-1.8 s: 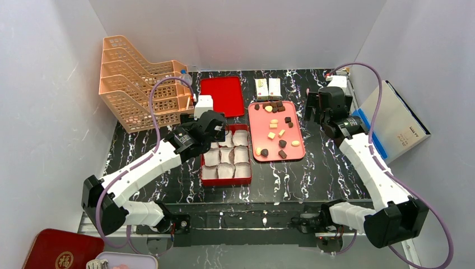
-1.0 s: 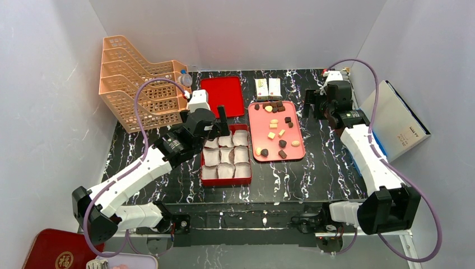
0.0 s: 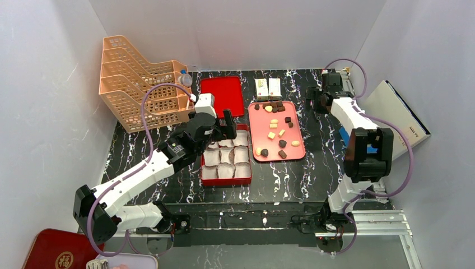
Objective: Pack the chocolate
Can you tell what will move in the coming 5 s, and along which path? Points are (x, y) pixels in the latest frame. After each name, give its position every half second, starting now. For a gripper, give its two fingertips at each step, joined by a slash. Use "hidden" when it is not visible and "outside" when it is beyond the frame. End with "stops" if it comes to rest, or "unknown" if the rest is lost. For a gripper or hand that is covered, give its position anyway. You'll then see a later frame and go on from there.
pink-tipped black tongs: (312, 106) (312, 106) (312, 106) (312, 106) (312, 106) (311, 106) (307, 109) (299, 116) (290, 138) (288, 151) (287, 157)
robot's left gripper: (214, 125)/(236, 123) (212, 126)/(233, 125) (212, 127)/(233, 127) (211, 128)/(232, 129) (207, 129)/(229, 130) (205, 130)/(226, 130) (206, 131)/(227, 130) (209, 132)/(229, 131) stops
robot's right gripper: (309, 109)/(329, 112) (308, 107)/(327, 110) (309, 109)/(328, 112) (308, 110)/(324, 113) (312, 110)/(319, 111) (308, 113)/(313, 114) (306, 111)/(311, 111) (295, 123)/(301, 124) (288, 146)/(294, 146) (287, 161)/(294, 162) (286, 162)/(294, 162)

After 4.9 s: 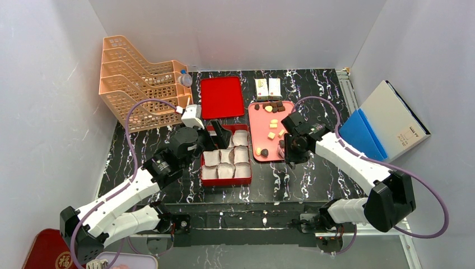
pink-tipped black tongs: (287, 157) (286, 155) (286, 155) (286, 152) (283, 148) (269, 143) (260, 142) (253, 143) (247, 144) (245, 144) (249, 140)
dark rounded chocolate: (283, 143) (283, 143) hidden hidden hidden (260, 129) hidden hidden hidden hidden (240, 140)
robot's left gripper: (212, 132)/(231, 131) (212, 133)/(231, 131) (212, 134)/(231, 132) (212, 134)/(231, 132) (211, 134)/(230, 131) (207, 134)/(227, 131) (205, 135)/(225, 132) (201, 135)/(222, 132) stops
robot's right gripper: (286, 162)/(295, 162) (285, 162)/(293, 162) (285, 162)/(291, 162) (285, 161)/(291, 161) (285, 155)/(291, 155) (271, 146)/(276, 145) (252, 149)/(257, 147) (248, 150)/(253, 148) (246, 147)/(251, 145) (245, 148)/(252, 146) (248, 142)/(253, 141)

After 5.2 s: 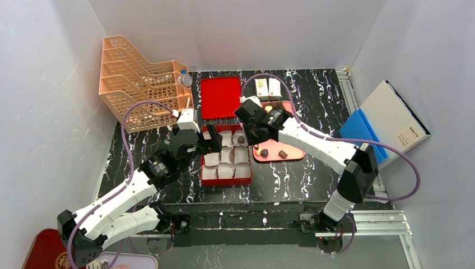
pink-tipped black tongs: (252, 139) (270, 149) (272, 156) (272, 157) (272, 158) (273, 156) (275, 152) stops
robot's right gripper: (251, 141)/(256, 139) (270, 151)/(275, 150) (274, 158)/(283, 156) (274, 160)/(280, 159) (274, 163)/(280, 162) (276, 158)/(281, 157) (277, 153)/(282, 152) (276, 152)/(281, 151) (275, 154)/(280, 153) stops

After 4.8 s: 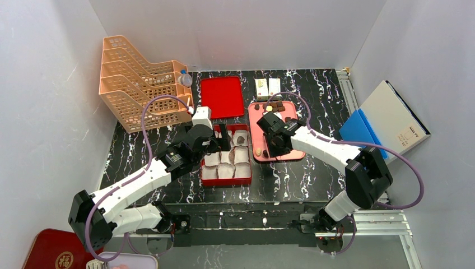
robot's right gripper: (274, 155)/(280, 154) (273, 154)/(278, 152) (273, 152)/(278, 151) (273, 148)/(278, 147) (274, 149)/(279, 148) (277, 150)/(282, 149) (282, 151)/(288, 150) (283, 154)/(288, 153) (283, 161)/(288, 160) (281, 162)/(289, 160) (283, 159)/(290, 157)

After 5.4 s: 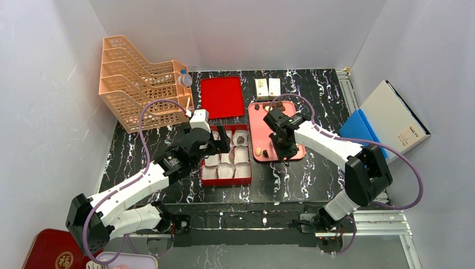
pink-tipped black tongs: (280, 152) (275, 146) (271, 139) (256, 136) (252, 134) (256, 136) (259, 139) (261, 143) (262, 144) stops
brown rectangular chocolate: (273, 141) (269, 135) (264, 129) hidden hidden hidden hidden hidden hidden hidden hidden
robot's left gripper: (209, 140)/(230, 138) (208, 139)/(229, 137) (208, 140)/(228, 138) (204, 140)/(225, 137) (194, 141)/(216, 138) stops
robot's right gripper: (282, 160)/(287, 158) (279, 155)/(285, 154) (279, 152)/(284, 151) (262, 142)/(268, 140) (249, 141)/(254, 139) (262, 143)/(268, 141) (264, 148)/(269, 146) stops

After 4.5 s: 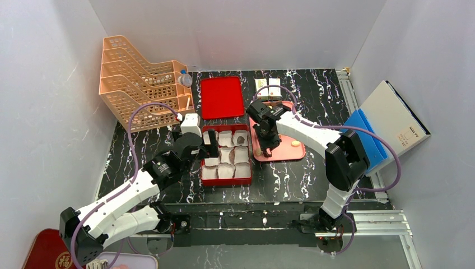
pink-tipped black tongs: (263, 144) (264, 141) (265, 138) (263, 135) (249, 131) (239, 136) (235, 138) stops
brown rectangular chocolate: hidden hidden hidden hidden (241, 120) (230, 127) (226, 130) (224, 132) (224, 132) (225, 134) (225, 137)
robot's right gripper: (265, 150)/(271, 149) (265, 149)/(270, 148) (267, 145)/(272, 143) (264, 139)/(270, 138) (249, 137)/(254, 135) (241, 142)/(246, 140) (236, 144)/(241, 142) stops

